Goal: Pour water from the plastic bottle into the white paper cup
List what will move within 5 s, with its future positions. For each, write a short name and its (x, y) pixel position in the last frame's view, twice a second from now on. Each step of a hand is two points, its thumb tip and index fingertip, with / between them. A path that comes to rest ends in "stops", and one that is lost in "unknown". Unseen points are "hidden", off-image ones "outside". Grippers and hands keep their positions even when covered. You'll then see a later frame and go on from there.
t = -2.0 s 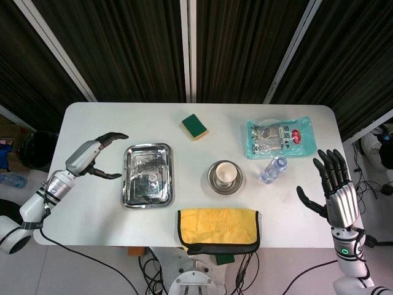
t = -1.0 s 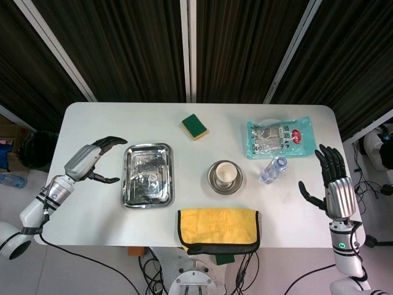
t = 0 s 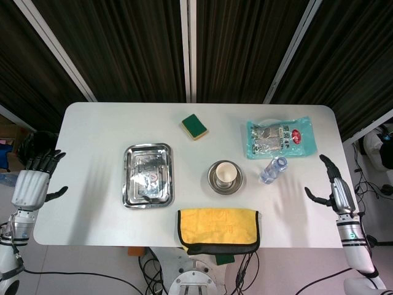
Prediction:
clear plastic water bottle: (273, 170) (273, 170) (273, 170) (273, 170) (274, 170) (277, 168) (282, 166) (280, 160) (273, 158) (262, 160) (256, 160)
left robot hand: (68, 187)/(66, 153) (65, 194)/(62, 161) (68, 195)/(66, 162) (68, 195)/(66, 162) (69, 195)/(67, 162) (70, 195)/(68, 162) (70, 195)/(68, 162) (68, 196)/(65, 162) (66, 196)/(61, 162) (62, 196)/(54, 161) (59, 196)/(48, 160)
right robot hand: (305, 187)/(320, 155) (291, 184)/(302, 153) (275, 183)/(282, 152) (268, 180)/(274, 150) (269, 177)/(272, 152) (272, 174)/(273, 155) (278, 171)/(277, 155) (274, 167)/(273, 153) (266, 167)/(264, 151) (258, 170)/(253, 153) (254, 169)/(246, 153)

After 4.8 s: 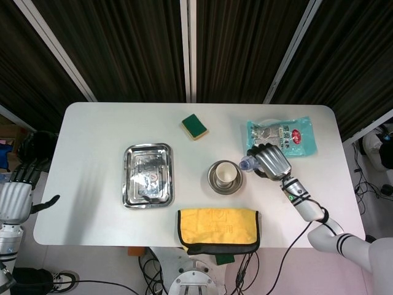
clear plastic water bottle: (257, 161) (255, 159) (253, 157) (252, 156) (250, 153) (248, 152) (248, 152) (248, 152) (245, 155) (254, 162) (262, 165)
left robot hand: (59, 196)/(48, 160) (59, 195)/(48, 160) (59, 195)/(48, 159) (61, 194)/(49, 159) (60, 194)/(48, 159) (60, 194)/(49, 159) (60, 195)/(49, 159) (61, 195)/(50, 159) (60, 195)/(50, 159) (63, 198)/(56, 163) (66, 199)/(60, 164)
right robot hand: (254, 170)/(247, 154) (253, 167)/(244, 153) (251, 166)/(240, 152) (249, 164)/(238, 151) (246, 162)/(234, 151) (244, 161)/(232, 150) (244, 161)/(232, 150) (244, 162)/(232, 149) (241, 167)/(231, 150) (250, 168)/(247, 153) (257, 169)/(256, 156)

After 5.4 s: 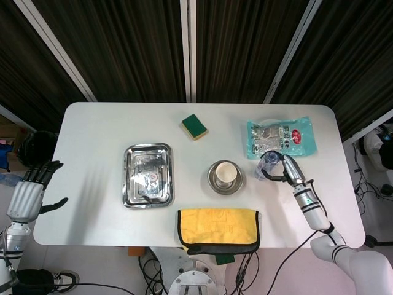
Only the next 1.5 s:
right robot hand: (262, 170)/(261, 157) (261, 172)/(259, 158) (263, 177)/(264, 153) (265, 183)/(272, 147)

